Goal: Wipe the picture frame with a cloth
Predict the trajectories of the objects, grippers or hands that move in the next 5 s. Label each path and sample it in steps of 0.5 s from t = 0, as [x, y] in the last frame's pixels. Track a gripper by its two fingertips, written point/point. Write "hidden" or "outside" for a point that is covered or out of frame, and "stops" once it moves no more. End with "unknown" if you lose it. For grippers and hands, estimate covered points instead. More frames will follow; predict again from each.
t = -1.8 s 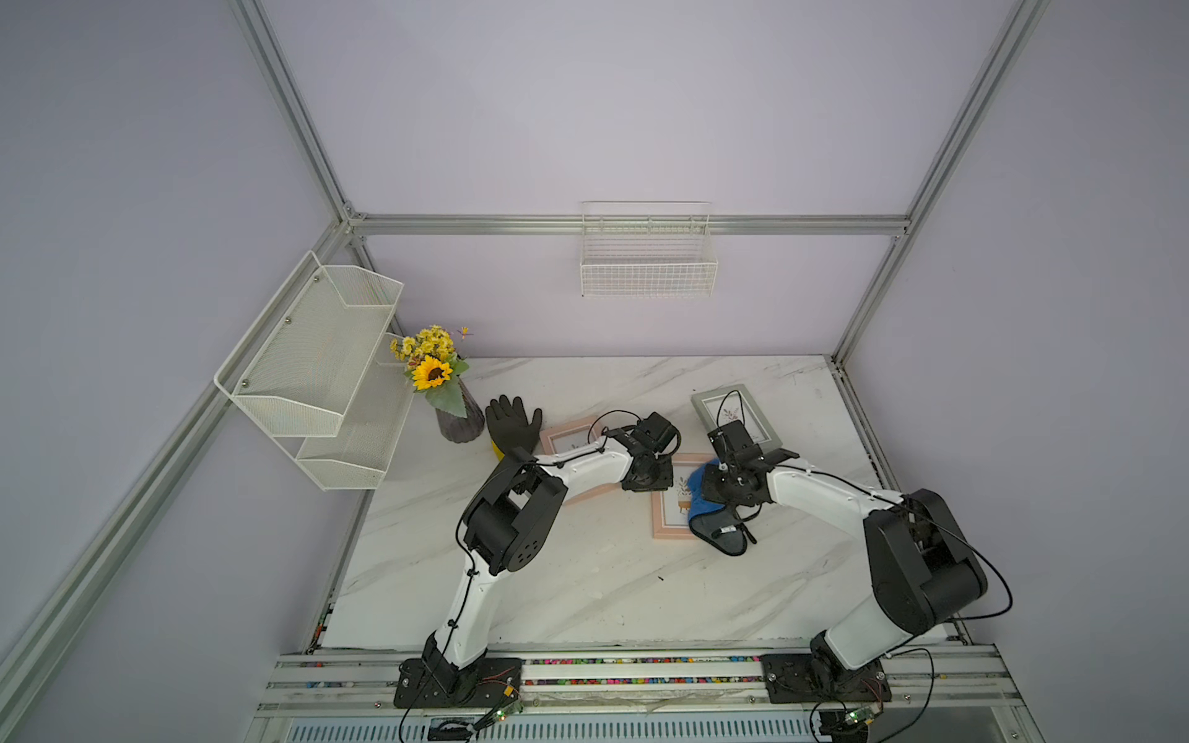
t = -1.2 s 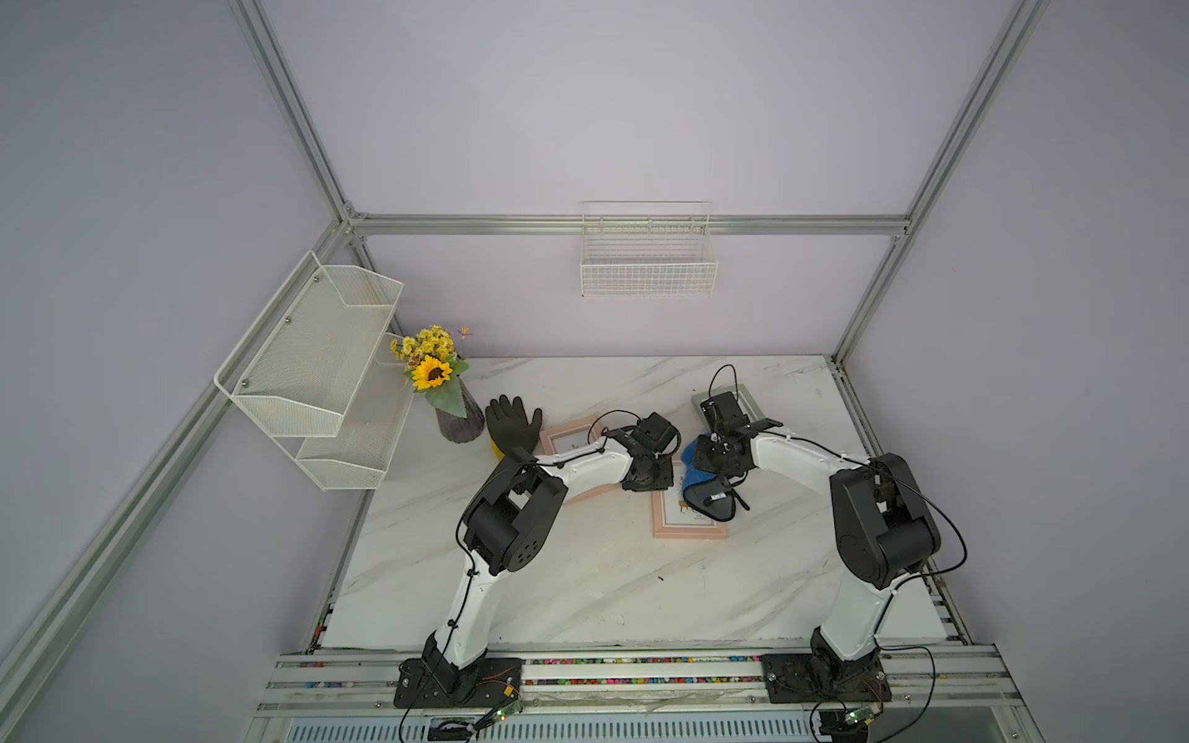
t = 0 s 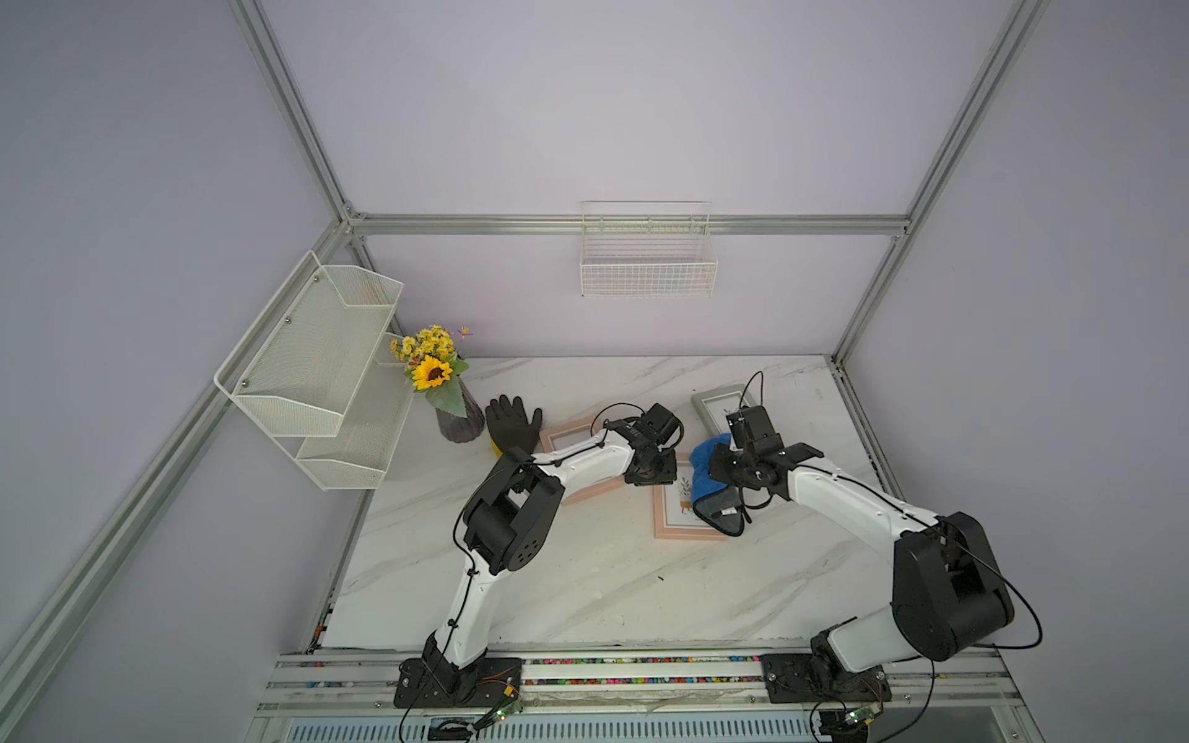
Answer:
blue and grey cloth: [717, 485] [715, 477] [697, 471] [682, 468] [680, 463] [676, 466] [626, 476] [602, 492] [632, 500] [638, 490] [642, 485]
robot's left gripper: [655, 477]/[670, 476] [636, 469]/[660, 467] [635, 474]/[660, 475] [669, 459]/[686, 464] [677, 459]/[680, 461] [673, 460]/[675, 460] [611, 458]/[614, 458] [601, 477]/[604, 476] [638, 472]/[641, 472] [650, 465]/[653, 465] [658, 466]/[661, 466]
robot's right gripper: [713, 466]/[719, 467] [714, 458]/[719, 460] [694, 454]/[698, 456] [676, 455]/[679, 456] [677, 450]/[680, 450] [678, 452]/[690, 454] [690, 448]/[717, 452] [708, 473]/[737, 483] [708, 489]/[730, 497] [707, 488]/[721, 493] [702, 486]/[713, 489]

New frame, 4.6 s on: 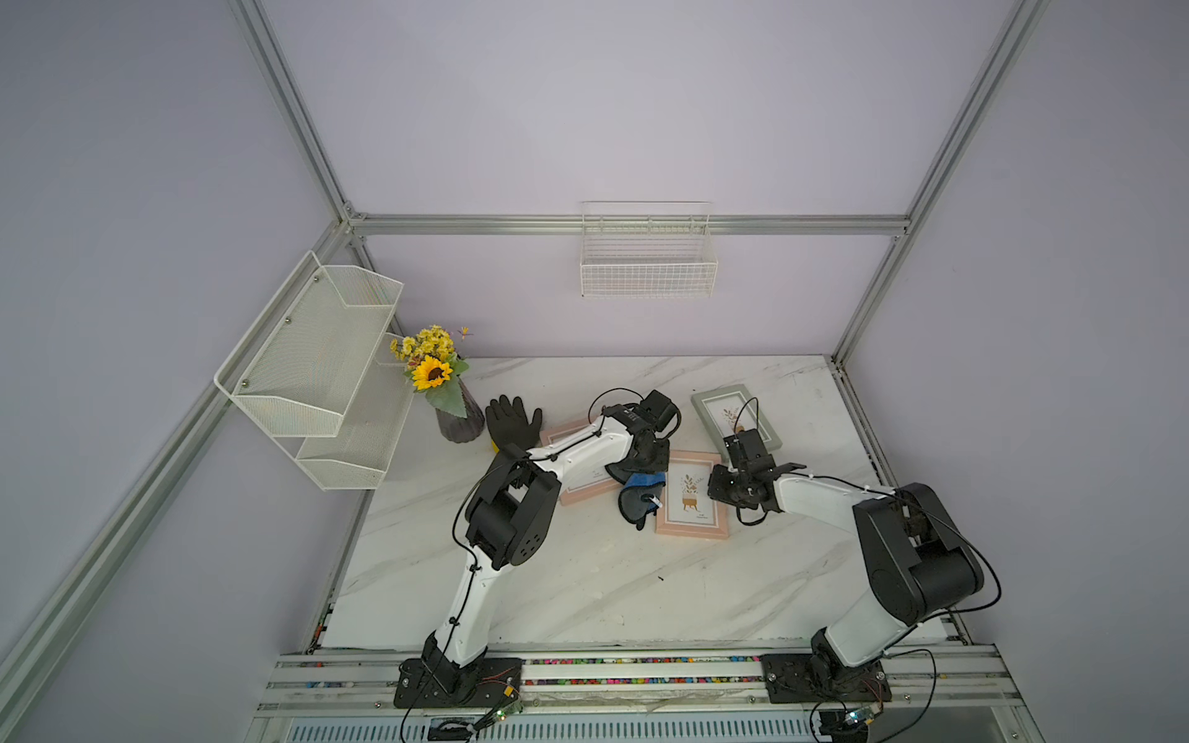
blue and grey cloth: [639, 489] [642, 484] [640, 504] [647, 487] [642, 500] [640, 495] [639, 486] [636, 498] [636, 499] [637, 500] [655, 526]
robot's left gripper: [651, 466]/[654, 466] [661, 470]/[664, 470] [656, 497]/[659, 498] [662, 468]/[665, 468] [654, 497]/[657, 497] [656, 462]/[659, 462] [649, 487]/[652, 488] [651, 468]/[654, 468] [648, 506]/[651, 506] [653, 479]/[656, 479] [669, 514]/[672, 515]

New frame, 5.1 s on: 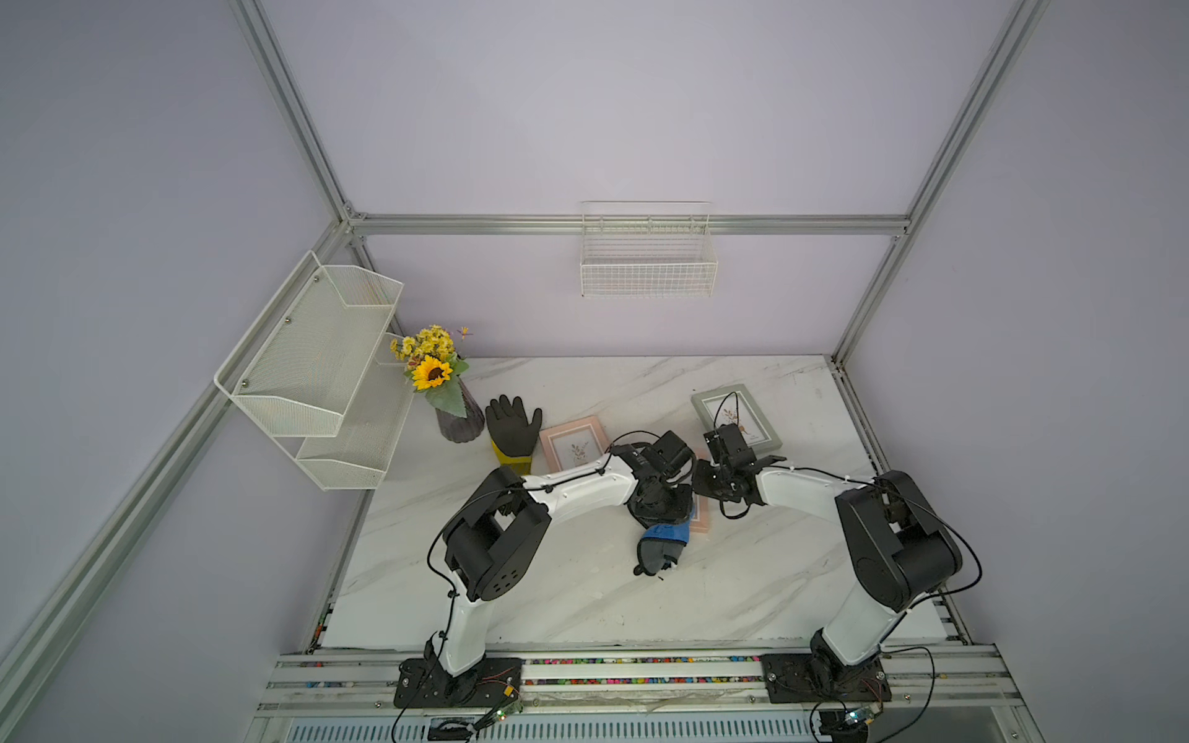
blue and grey cloth: [660, 533] [646, 539] [626, 530] [626, 531] [655, 535] [625, 525] [647, 522] [665, 490] [667, 491] [667, 510] [665, 513]
robot's left gripper: [681, 519]/[684, 519] [652, 518]/[655, 518] [680, 522]/[683, 522] [639, 516]/[642, 516] [686, 522]/[689, 522] [628, 503]/[630, 503] [656, 507]/[659, 507] [678, 457]/[681, 457] [667, 482]/[670, 483] [666, 481]/[669, 481] [663, 497]/[666, 497]

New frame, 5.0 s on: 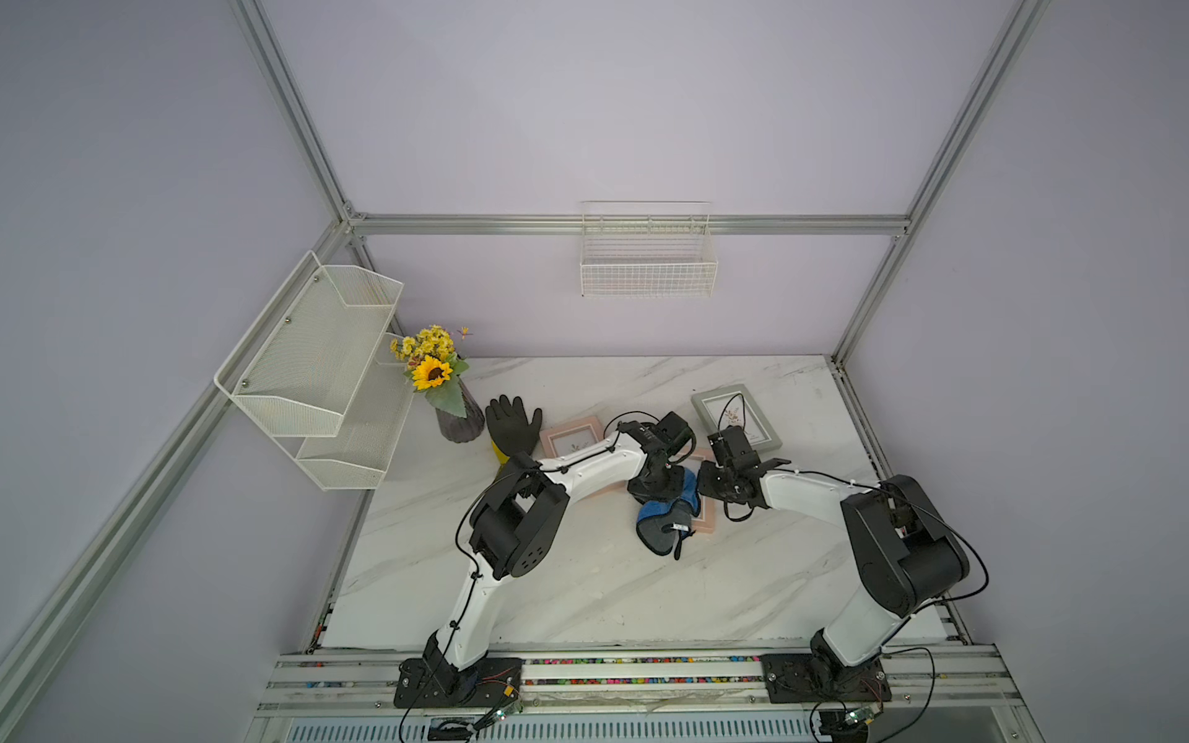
blue and grey cloth: [665, 513] [665, 489] [665, 503] [663, 500] [665, 510] [665, 502] [665, 487] [664, 480] [665, 512] [663, 508] [691, 537]
robot's left gripper: [663, 497]/[666, 497] [663, 474]/[666, 474] [663, 485]/[666, 485] [662, 490]/[665, 490] [664, 467]/[666, 467] [663, 501]/[666, 501] [661, 481]/[664, 481] [658, 469]/[661, 469] [662, 507]/[665, 508] [661, 492]/[664, 492] [693, 517]/[695, 517]

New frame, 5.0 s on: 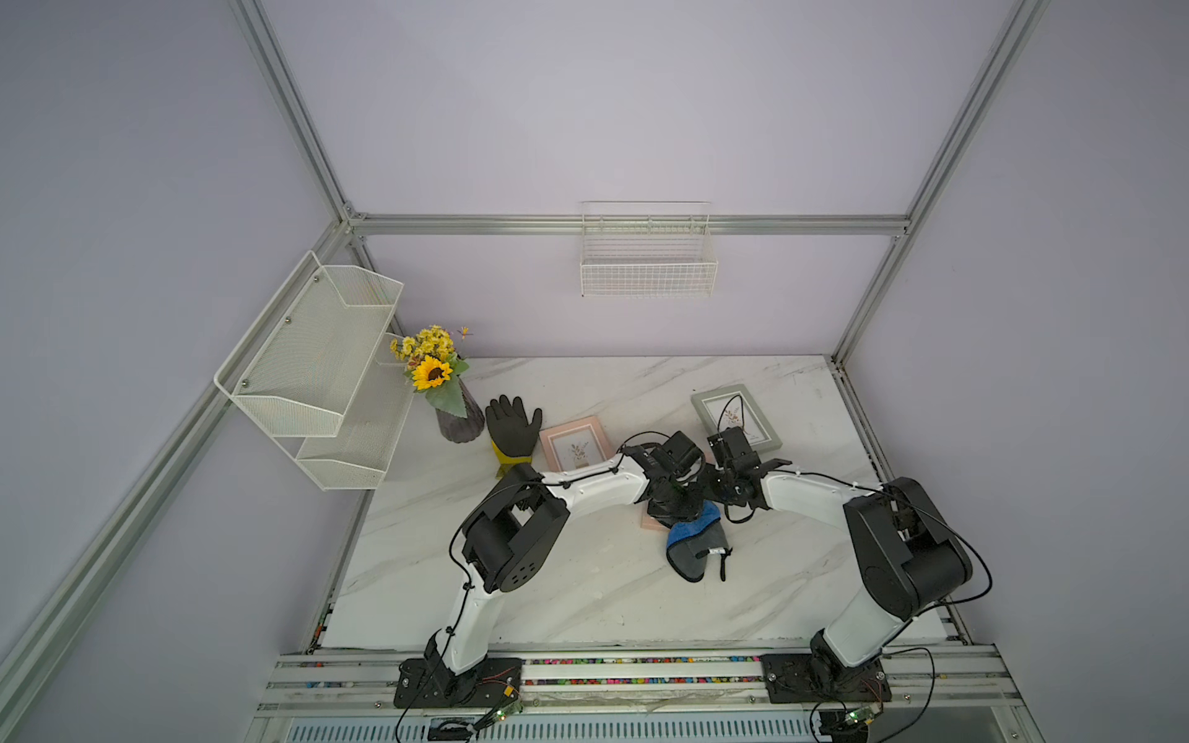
blue and grey cloth: [693, 539] [656, 518] [668, 520] [678, 528] [662, 519] [665, 519] [674, 521] [670, 520] stops
robot's left gripper: [694, 517]/[697, 517] [649, 504]/[652, 504] [679, 510]/[681, 510] [673, 505]/[675, 505] [646, 497]/[649, 497] [665, 492]/[667, 492] [684, 518]/[687, 518] [660, 497]/[663, 497] [671, 507]/[674, 507] [682, 510]/[685, 510] [653, 499]/[656, 499]

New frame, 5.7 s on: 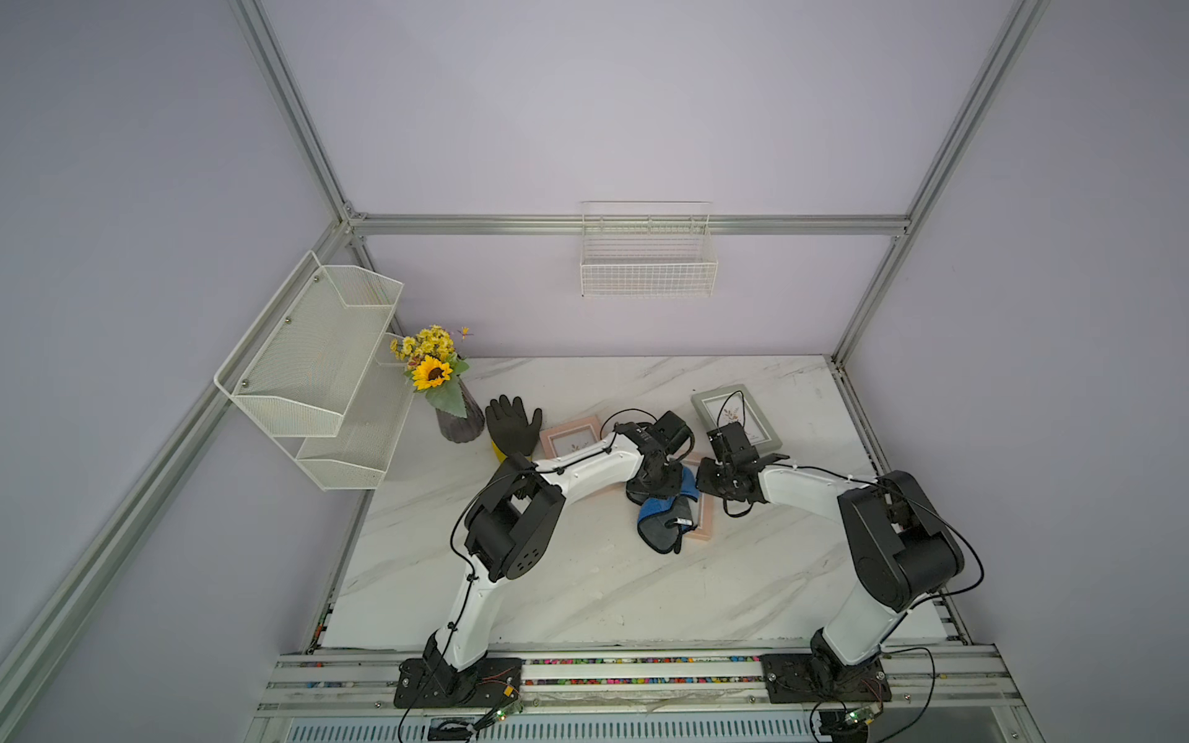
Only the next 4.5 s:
blue and grey cloth: [665, 509] [665, 485] [662, 507] [663, 493] [661, 500] [664, 509] [665, 516] [666, 507] [668, 511] [661, 528]
robot's left gripper: [661, 490]/[664, 491] [664, 473]/[667, 473] [659, 483]/[662, 483] [654, 495]/[657, 496] [658, 479]/[661, 479] [664, 498]/[667, 498] [664, 477]/[667, 477] [662, 511]/[665, 511] [673, 479]/[676, 480] [657, 514]/[659, 514]

